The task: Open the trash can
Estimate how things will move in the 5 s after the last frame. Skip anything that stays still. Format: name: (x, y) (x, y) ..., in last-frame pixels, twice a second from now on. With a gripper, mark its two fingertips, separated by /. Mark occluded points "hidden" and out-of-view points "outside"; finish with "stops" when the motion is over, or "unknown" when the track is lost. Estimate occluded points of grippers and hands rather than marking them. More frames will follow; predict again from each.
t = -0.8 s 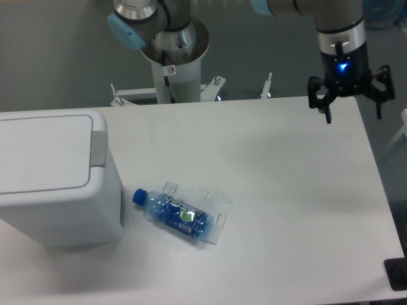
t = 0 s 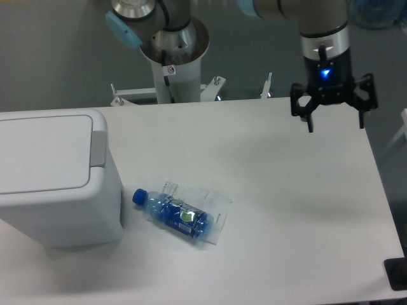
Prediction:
gripper: (362, 126)/(315, 129) (334, 127)/(287, 139) (279, 141)/(232, 155) (200, 146)/(150, 153) (172, 135)/(123, 139) (156, 143)/(108, 145) (155, 148)/(108, 150) (151, 151)/(103, 152) stops

